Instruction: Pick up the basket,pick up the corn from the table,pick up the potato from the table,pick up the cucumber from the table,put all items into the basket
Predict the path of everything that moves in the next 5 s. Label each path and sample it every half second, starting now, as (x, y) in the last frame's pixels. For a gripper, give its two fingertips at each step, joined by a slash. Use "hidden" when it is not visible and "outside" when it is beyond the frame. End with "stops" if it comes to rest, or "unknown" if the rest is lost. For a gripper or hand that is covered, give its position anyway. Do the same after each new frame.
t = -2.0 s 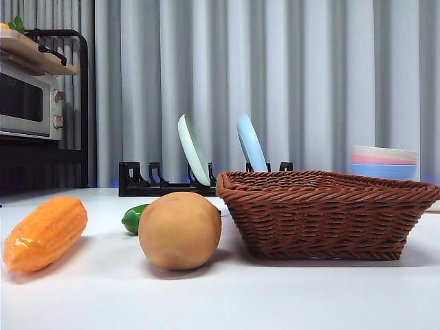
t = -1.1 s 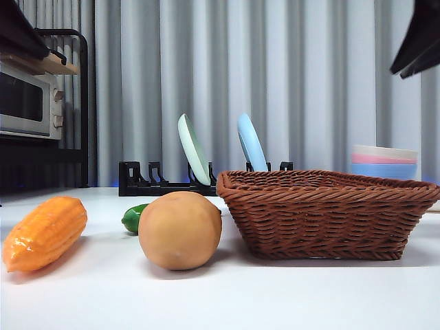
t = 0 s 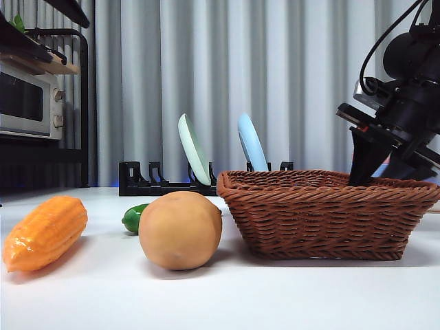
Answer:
brown wicker basket: (327, 213) (359, 149) (366, 85) (347, 109) (286, 131) (276, 124) (297, 125) (310, 129) (315, 136) (293, 140) (282, 145)
orange corn cob: (46, 234) (46, 234) (46, 234) (46, 234) (46, 234) (46, 234) (46, 234) (46, 234) (42, 213) hidden (221, 72)
green cucumber: (167, 217) (167, 217) (166, 215) (161, 126) (207, 20) (240, 103) (270, 125) (281, 129) hidden hidden hidden
left gripper: (51, 60)/(87, 25) (120, 145)/(154, 128) (143, 209)/(171, 211) (137, 164)/(155, 166) outside (203, 87)/(266, 67) (90, 92)/(158, 79) (19, 182)/(97, 173) (16, 214)/(78, 221) outside (205, 80)/(246, 78)
right gripper: (348, 188)/(363, 195) (382, 115)/(390, 120) (405, 49)/(412, 53) (382, 75)/(389, 79) (316, 103)/(323, 107) (310, 99)/(317, 102) (332, 101)/(338, 104) (343, 105)/(350, 108) (345, 110)/(352, 114) (319, 111)/(326, 115) (308, 113)/(315, 117)

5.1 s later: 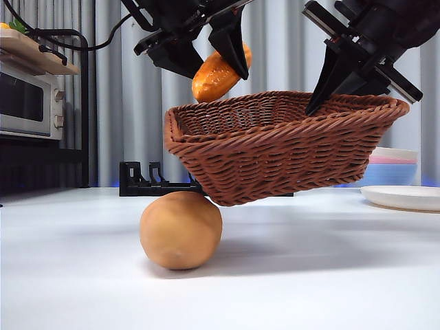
brown wicker basket: (280, 146) (285, 132) (315, 117) (341, 103) (346, 84) (347, 81) (358, 94) (328, 102) (299, 103) (293, 100) (287, 104)
orange corn cob: (221, 72) (234, 111) (263, 100) (293, 87) (301, 67) (302, 63) (306, 76) (266, 83) (227, 82) (219, 78) (214, 81)
tan potato: (180, 230) (180, 230) (180, 230) (180, 230) (179, 230) (174, 231) (166, 119) hidden (256, 26) (261, 40) (264, 64)
left gripper: (205, 80)/(246, 78) (203, 92)/(261, 74) outside (132, 117)/(214, 83) (149, 201)/(231, 187) (145, 225)/(222, 230) (132, 123)/(215, 123) outside (234, 36)/(290, 25) (236, 43)/(294, 32) outside
right gripper: (307, 113)/(313, 117) (309, 103)/(317, 106) (342, 94)/(349, 97) (371, 83)/(378, 86) (380, 63)/(387, 67) (385, 56)/(392, 59) (392, 64)/(399, 67) (354, 68)/(362, 72) (319, 66)/(326, 69) (312, 62)/(320, 66) (308, 67)/(316, 71)

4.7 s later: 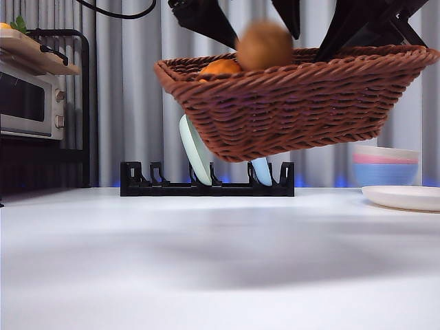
brown wicker basket: (293, 100) (281, 108) (258, 166) (240, 212) stops
orange corn cob: (220, 79) (210, 84) (206, 143) (203, 190) stops
tan potato: (265, 50) (263, 77) (256, 140) (251, 188) stops
right gripper: (313, 63)/(320, 66) (304, 73)/(311, 76) (290, 129)/(311, 135) (288, 141)/(321, 153) (318, 36)/(357, 62) outside outside outside outside outside outside

